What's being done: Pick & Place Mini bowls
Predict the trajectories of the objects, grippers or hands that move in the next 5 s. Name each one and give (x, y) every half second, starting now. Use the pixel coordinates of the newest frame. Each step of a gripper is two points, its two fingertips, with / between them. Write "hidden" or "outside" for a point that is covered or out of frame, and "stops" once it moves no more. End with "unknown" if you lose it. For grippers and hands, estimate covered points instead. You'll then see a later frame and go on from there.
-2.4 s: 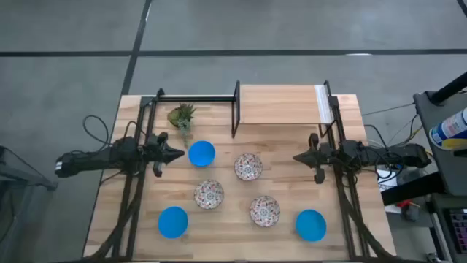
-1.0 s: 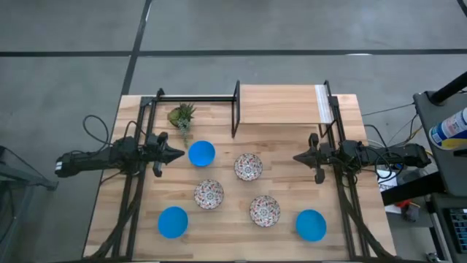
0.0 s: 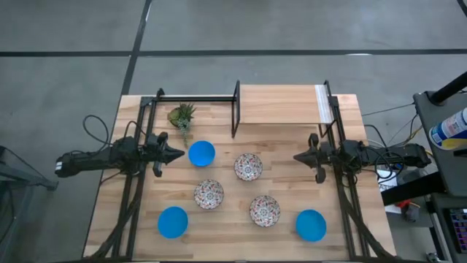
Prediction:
robot's right gripper: (294, 158)/(294, 158) (296, 147)/(296, 147) (298, 147)/(298, 147) (277, 162)/(277, 161) (257, 171)/(261, 171) (257, 175)/(262, 173) (261, 172)/(266, 171) (259, 166)/(263, 165) (256, 166)/(258, 166) (256, 167)/(256, 167) (250, 165)/(250, 165)

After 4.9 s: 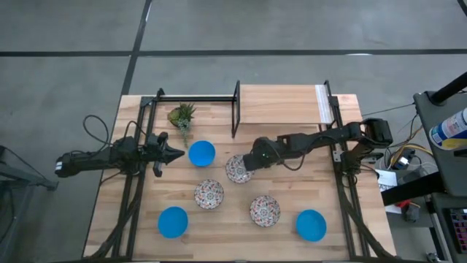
patterned mini bowl: (240, 169) (244, 156) (274, 132) (292, 117) (306, 105) (311, 99) stops
robot's right gripper: (251, 165)/(251, 165) (257, 153)/(257, 153) (287, 133)/(287, 133) (306, 117)/(306, 117) (319, 109)/(319, 109) (323, 104)/(323, 104) (320, 104)/(320, 104) (320, 104)/(320, 104) (320, 104)/(323, 106) (320, 93)/(324, 97) (313, 89)/(317, 90)

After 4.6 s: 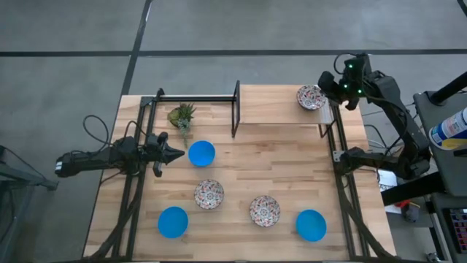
robot's right gripper: (319, 92)/(323, 95) (309, 92)/(314, 93) (292, 118)/(295, 117) (271, 152)/(273, 150) (260, 186)/(263, 182) (261, 196)/(264, 192) (265, 199)/(267, 195) (269, 199)/(270, 195) (266, 200)/(268, 197) stops

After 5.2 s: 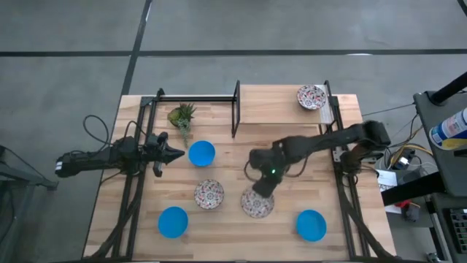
patterned mini bowl: (258, 202) (275, 168) (295, 133) (305, 105) (308, 91) (311, 91) (312, 93) stops
robot's right gripper: (265, 192)/(265, 192) (284, 160)/(284, 160) (309, 132)/(309, 132) (316, 108)/(316, 108) (320, 94)/(320, 94) (323, 97)/(323, 97) (324, 97)/(324, 97) stops

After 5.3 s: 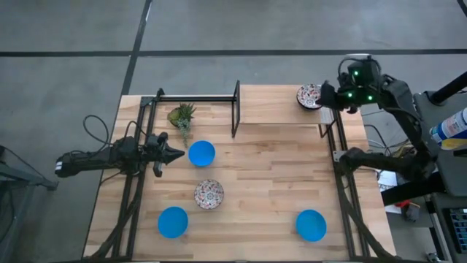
patterned mini bowl: (209, 194) (209, 194) (209, 194) (209, 194) (209, 194) (209, 194) (209, 194) (209, 194) (209, 194) (213, 186) (210, 152)
robot's left gripper: (184, 154)/(184, 154) (184, 153)/(184, 153) (173, 133)/(173, 133) (169, 129)/(167, 129) (196, 146)/(198, 149) (204, 168)/(206, 173) (205, 176)/(208, 182) (204, 179)/(207, 185) (206, 183)/(206, 185) (211, 177)/(211, 177) (202, 138)/(202, 138)
robot's right gripper: (314, 103)/(319, 105) (286, 111)/(288, 110) (258, 146)/(260, 144) (243, 161)/(244, 159) (246, 147)/(247, 146) (251, 138)/(251, 136) (250, 139)/(250, 137) (249, 142)/(249, 140) (247, 142)/(248, 141) (248, 143)/(248, 141) (247, 146)/(249, 145)

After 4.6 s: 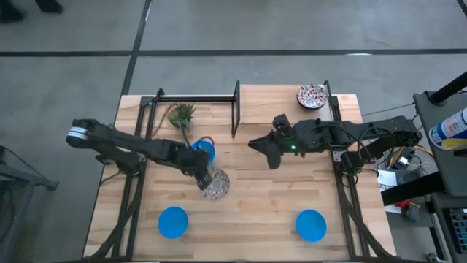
patterned mini bowl: (214, 184) (209, 144) (209, 139) (210, 135) (210, 130) (210, 132) (210, 134) (217, 131) (240, 121) (277, 94) (301, 85)
robot's left gripper: (211, 172)/(211, 172) (201, 132)/(201, 132) (198, 117)/(198, 118) (197, 117)/(197, 117) (201, 117)/(201, 117) (202, 117)/(203, 117) (203, 114)/(207, 118) (198, 105)/(202, 109) stops
robot's right gripper: (249, 145)/(249, 143) (244, 148)/(247, 146) (224, 141)/(229, 138) (222, 131)/(227, 128) (223, 128)/(227, 124) (224, 126)/(224, 126) (222, 127)/(222, 127) (229, 124)/(229, 124) (253, 113)/(253, 113) (289, 87)/(289, 87) (316, 82)/(316, 82)

